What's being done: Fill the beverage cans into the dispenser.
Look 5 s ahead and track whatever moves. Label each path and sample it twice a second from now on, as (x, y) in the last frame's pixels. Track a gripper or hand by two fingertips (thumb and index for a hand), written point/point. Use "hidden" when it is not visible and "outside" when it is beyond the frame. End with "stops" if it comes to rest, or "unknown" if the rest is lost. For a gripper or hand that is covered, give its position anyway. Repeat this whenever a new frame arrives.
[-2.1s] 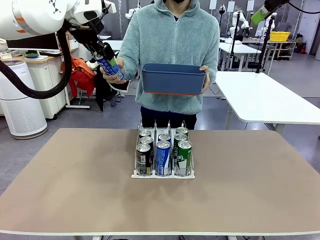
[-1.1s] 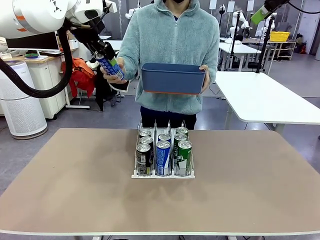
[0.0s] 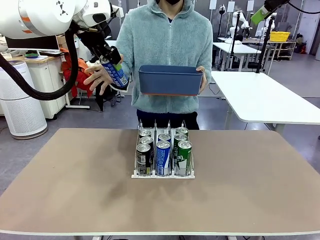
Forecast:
blue beverage can: (114, 72) (123, 87) (134, 95) (148, 106) (162, 118) (172, 127) (175, 133) (179, 138) (172, 151) (168, 156) (166, 157)
hand on the left: (122, 56)/(85, 71) (123, 85)/(114, 98) outside outside outside (142, 68)/(143, 82) outside outside outside outside outside
robot's left gripper: (119, 69)/(110, 64) (128, 83)/(119, 78) (140, 93)/(130, 87) (139, 94)/(128, 89) (166, 112)/(153, 108) (185, 127)/(171, 121) (183, 126)/(170, 120) (189, 136)/(174, 129) (183, 150)/(169, 141) (177, 157)/(163, 149) (179, 156)/(164, 147)

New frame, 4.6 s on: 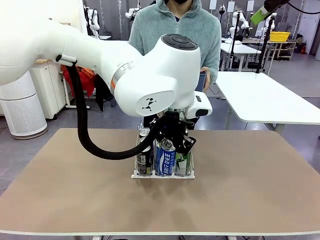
blue beverage can: (167, 157) (166, 157) (165, 157) (164, 156) (161, 154) (159, 154) (159, 156) (160, 157) (161, 158) (162, 159) (163, 158)
blue beverage can: (163, 157) (163, 157) (163, 156) (162, 154) (162, 152) stops
robot's left gripper: (178, 157)/(164, 148) (179, 156)/(164, 148) (179, 156)/(165, 148) (174, 155)/(161, 148) (172, 152)/(159, 145) (167, 152)/(155, 146) (167, 150)/(155, 144) (167, 147)/(155, 142) (169, 156)/(158, 150) (171, 157)/(158, 151) (172, 151)/(154, 142)

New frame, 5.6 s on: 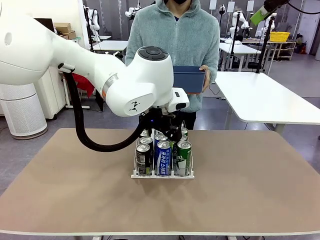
robot's left gripper: (172, 145)/(152, 135) (171, 146)/(151, 136) (172, 144)/(152, 134) (163, 123)/(143, 114) (133, 81)/(115, 71) (118, 47)/(100, 39) (120, 54)/(102, 45) (108, 29)/(93, 19) (110, 16)/(96, 6) (111, 18)/(97, 8) (113, 17)/(101, 7)

